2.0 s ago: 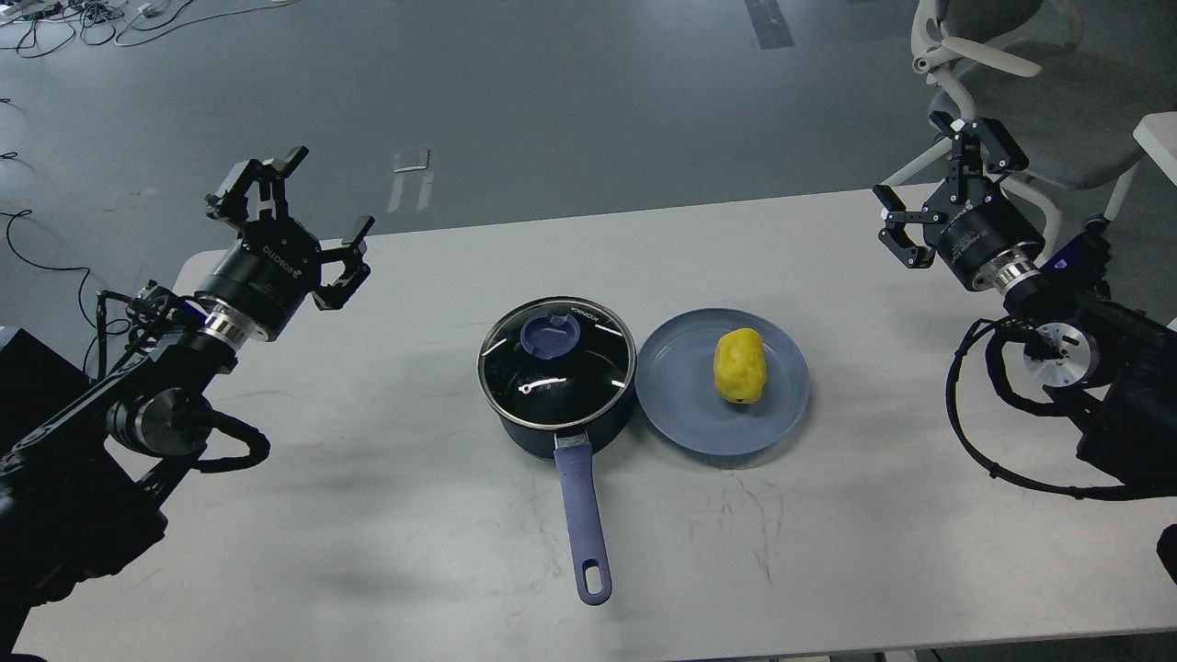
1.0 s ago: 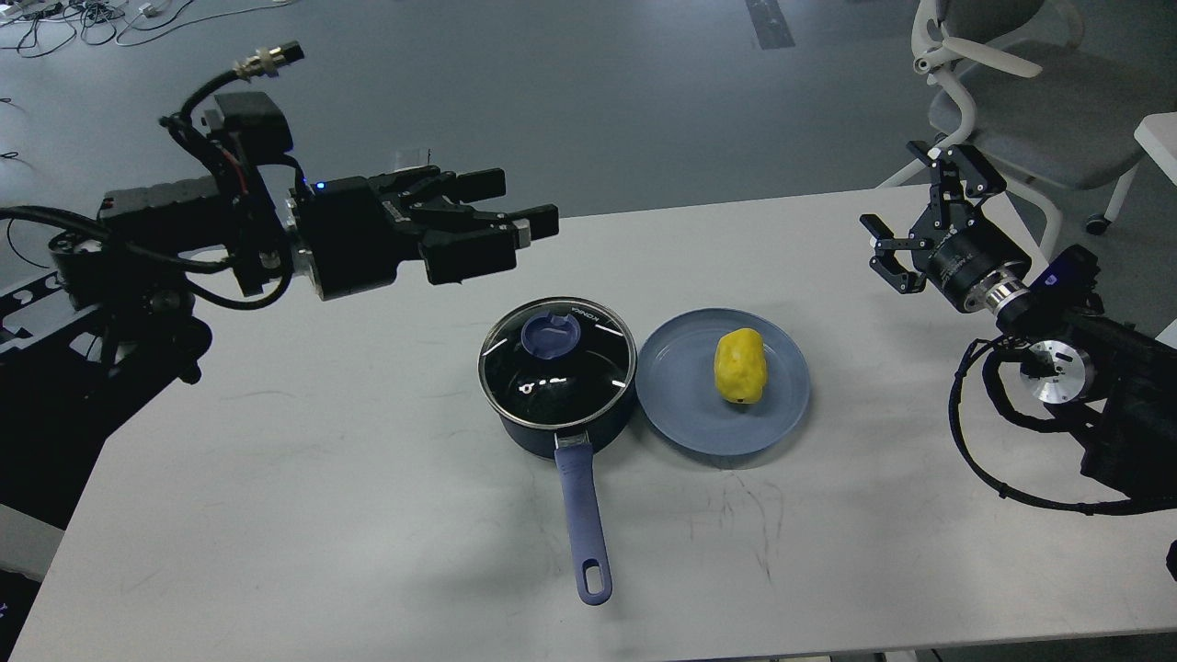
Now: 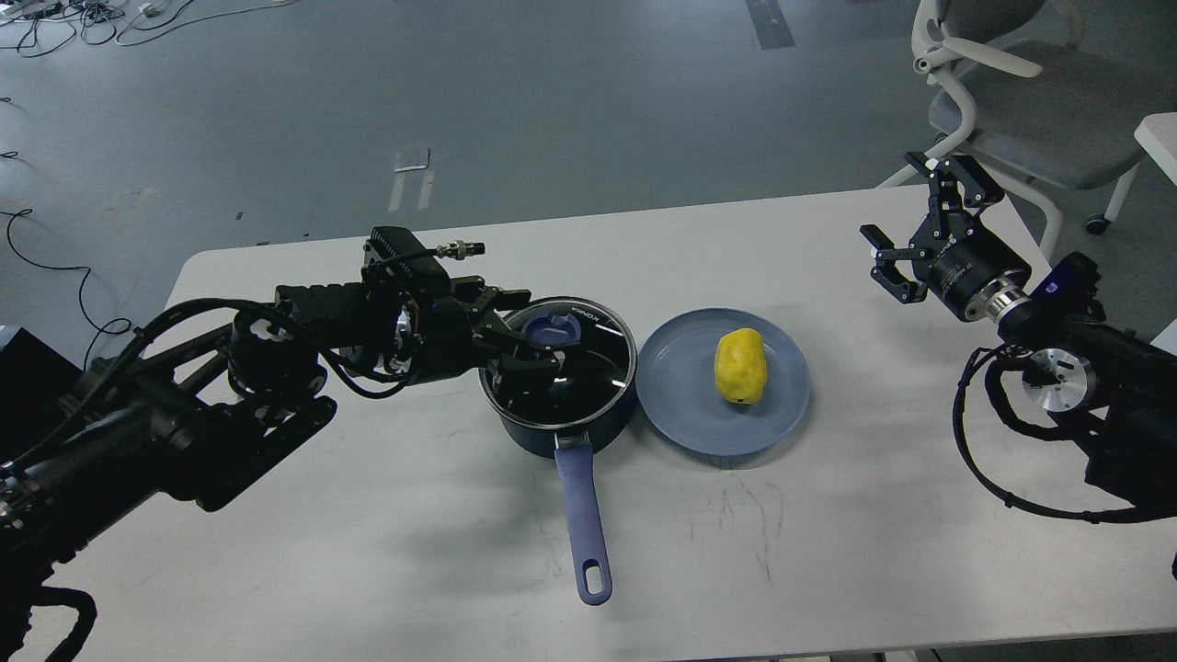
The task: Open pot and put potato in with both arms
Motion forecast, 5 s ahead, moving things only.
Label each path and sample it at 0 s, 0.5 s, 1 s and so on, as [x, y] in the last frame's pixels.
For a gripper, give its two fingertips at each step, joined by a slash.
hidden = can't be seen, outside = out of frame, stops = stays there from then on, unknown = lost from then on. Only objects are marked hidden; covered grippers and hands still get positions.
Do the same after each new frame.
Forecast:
glass lid with blue knob: [557, 360] [557, 360] [526, 350] [370, 356] [316, 414] [330, 428] [342, 430] stops
robot's left gripper: [583, 348]/[538, 300] [585, 348]/[555, 318] [569, 327]/[546, 305] [399, 320]/[374, 297] [333, 393]/[304, 378] [349, 407]/[306, 388] [356, 398]/[301, 379] [273, 77]/[275, 135] [295, 12]/[308, 84] [318, 19]/[331, 91] [321, 19]/[333, 91]
robot's right gripper: [914, 154]/[869, 221] [914, 152]/[869, 219] [913, 154]/[869, 221] [913, 154]/[869, 221] [912, 153]/[867, 220] [912, 154]/[868, 221] [913, 149]/[869, 217] [823, 97]/[834, 163] [735, 288]/[790, 279] [735, 347]/[790, 324] [726, 360]/[780, 337]

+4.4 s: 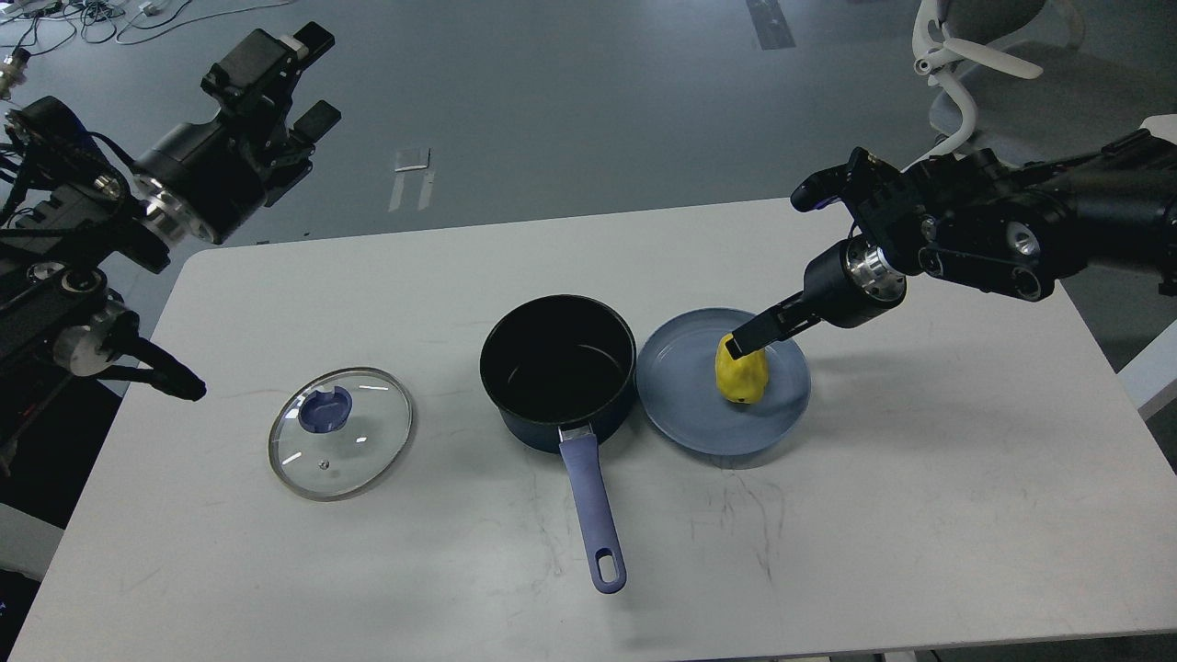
yellow potato: [741, 366] [741, 366] [740, 366] [739, 366] [736, 362] [752, 304] [611, 294] [615, 303] [599, 308] [564, 373] [590, 372]
robot's right gripper: [734, 345]/[789, 323] [729, 358]/[783, 335] [711, 374]/[765, 350] [707, 378]/[757, 354] [727, 380]/[742, 373] [744, 326]/[758, 320] [609, 306]/[623, 298] [599, 320]/[614, 314] [584, 326]/[605, 320] [570, 334]/[623, 322] [525, 275]/[582, 275]

